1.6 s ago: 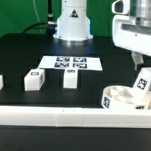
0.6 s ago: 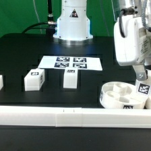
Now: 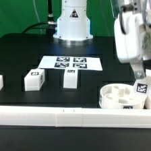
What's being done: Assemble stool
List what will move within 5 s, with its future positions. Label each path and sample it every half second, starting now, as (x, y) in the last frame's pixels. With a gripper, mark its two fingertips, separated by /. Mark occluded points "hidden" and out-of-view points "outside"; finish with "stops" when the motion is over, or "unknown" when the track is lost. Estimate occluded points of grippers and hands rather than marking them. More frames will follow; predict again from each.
gripper: (147, 69)/(141, 77) (139, 54)/(136, 59) (127, 55)/(130, 60) (115, 57)/(122, 61) (106, 62)/(129, 67) (88, 67)/(118, 67) (73, 70)/(102, 68) (53, 73)/(81, 72) (60, 72)/(87, 70) (57, 68)/(83, 69) (58, 64)/(83, 67)

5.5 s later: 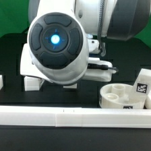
white stool leg with tags: (71, 77) (71, 77) (71, 77) (71, 77) (71, 77) (71, 77) (71, 77) (70, 78) (69, 78) (71, 68) (74, 59)
gripper: (56, 71)/(81, 75) (55, 80)/(80, 81) (58, 82)/(76, 83) (70, 75)/(71, 76) (70, 74)/(70, 74) (61, 75)/(78, 75) (56, 77)/(81, 77) (56, 80)/(80, 80) (62, 80)/(74, 80) (66, 58)/(80, 57) (65, 62)/(79, 61)

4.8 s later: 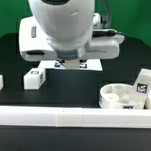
white stool leg with tags: (72, 60) (76, 57) (78, 59) (76, 67) (97, 69) (108, 69) (112, 72) (115, 76) (116, 78) (116, 80) (115, 82)
gripper: (65, 61)/(79, 60) (72, 55)/(87, 54) (68, 60)/(84, 60) (68, 63)/(84, 63) (97, 64)/(114, 64) (103, 64)/(120, 63) (104, 66)/(121, 65) (107, 73)/(124, 73) (107, 74)/(124, 74) (106, 78)/(123, 78) (106, 80)/(123, 80)

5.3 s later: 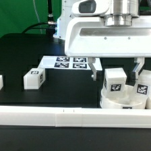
white stool leg with tags: (143, 87) (143, 87) (143, 87) (143, 87) (143, 87) (143, 87) (144, 87) (144, 89) (142, 91) (138, 93) (136, 93)
white stool leg with tags: (115, 84) (115, 84) (115, 84) (115, 84) (115, 84) (114, 84) (113, 84) (112, 83) (111, 82) (110, 80) (108, 79)
gripper: (101, 80)/(128, 80) (97, 67)/(130, 67) (97, 70)/(129, 70) (97, 71)/(129, 70) (99, 77)/(129, 76) (105, 77)/(122, 76) (107, 75)/(122, 79) (109, 74)/(119, 81) (109, 72)/(113, 80) (114, 69)/(109, 76) (116, 68)/(110, 75)

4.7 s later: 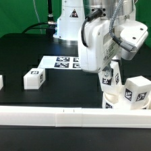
white round stool seat: (126, 101) (125, 101) (124, 101) (124, 101) (124, 101) (124, 101) (124, 101) (124, 101) (124, 101) (124, 101) (122, 101)
white stool leg with tags: (110, 79) (107, 79) (107, 80) stops
gripper: (115, 69)/(109, 76) (123, 57)/(115, 69) (122, 54)/(121, 67) (120, 53)/(133, 64) (109, 55)/(136, 60) (102, 56)/(133, 58) (99, 59)/(128, 56) (100, 64)/(122, 57) (102, 70)/(118, 61) (104, 70)/(114, 65) (103, 69)/(114, 66)

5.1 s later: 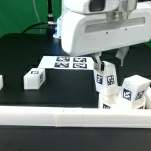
white round stool seat: (122, 101) (122, 101) (122, 101) (123, 101) (125, 101) (125, 101) stops
white stool leg with tags: (133, 93) (133, 93) (133, 93) (134, 93) (135, 93) (136, 93) (137, 93) stops
white stool leg with tags: (106, 79) (109, 80) (109, 80) (112, 81) (115, 82) (115, 83) stops
gripper: (101, 69)/(114, 66) (102, 68)/(117, 68) (103, 67)/(118, 69) (106, 67)/(117, 71) (110, 68)/(116, 72) (112, 69)/(109, 73) (119, 65)/(113, 71) (118, 61)/(117, 69) (116, 61)/(132, 67) (108, 63)/(137, 65) (108, 64)/(139, 64)

